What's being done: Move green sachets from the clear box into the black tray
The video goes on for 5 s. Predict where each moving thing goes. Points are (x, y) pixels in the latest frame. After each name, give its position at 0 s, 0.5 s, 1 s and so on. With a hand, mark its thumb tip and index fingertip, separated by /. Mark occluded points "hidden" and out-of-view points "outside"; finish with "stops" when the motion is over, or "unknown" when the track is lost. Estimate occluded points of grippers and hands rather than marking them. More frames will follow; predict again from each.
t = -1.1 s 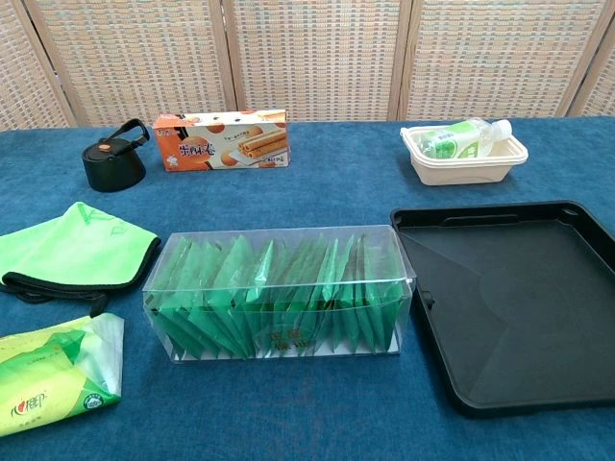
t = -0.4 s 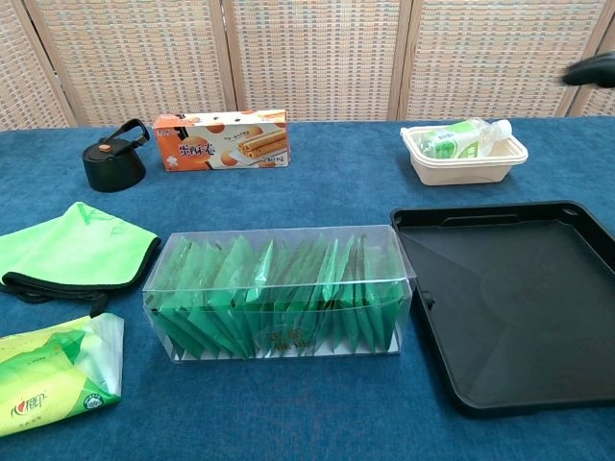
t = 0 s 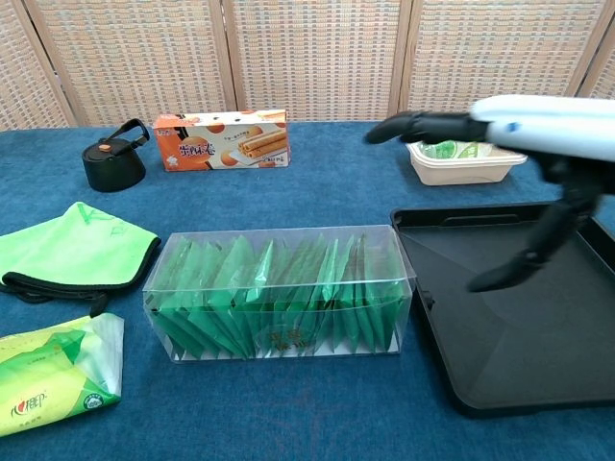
clear hinged box lid: (280, 259) (280, 259) (280, 259) (268, 221) (273, 193) (282, 187) (282, 196) stops
bunch of green sachets: (298, 293) (298, 293) (298, 293) (291, 289) (290, 286) (291, 284) (291, 284) (291, 284) (290, 284) (287, 283) (291, 279)
five-fingered robot hand: (469, 287)/(366, 139) (350, 300)/(263, 181) (307, 297)/(239, 198) (282, 235)/(236, 179) (300, 171)/(268, 137) (330, 165)/(293, 125) (328, 231)/(267, 172) (314, 268)/(269, 230) (314, 277)/(277, 245) (300, 277)/(271, 254) (293, 266)/(285, 256)

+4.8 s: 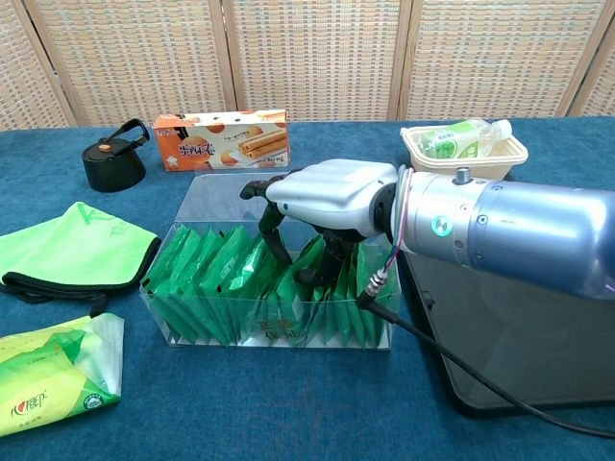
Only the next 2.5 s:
bunch of green sachets: (293, 284) (289, 271) (299, 202) (407, 87) (564, 186) (533, 297)
five-fingered robot hand: (297, 277)/(287, 264) (287, 251)/(280, 244) (296, 167)/(289, 162) (418, 41)/(408, 34) (582, 143)/(576, 140) (613, 139)/(613, 110)

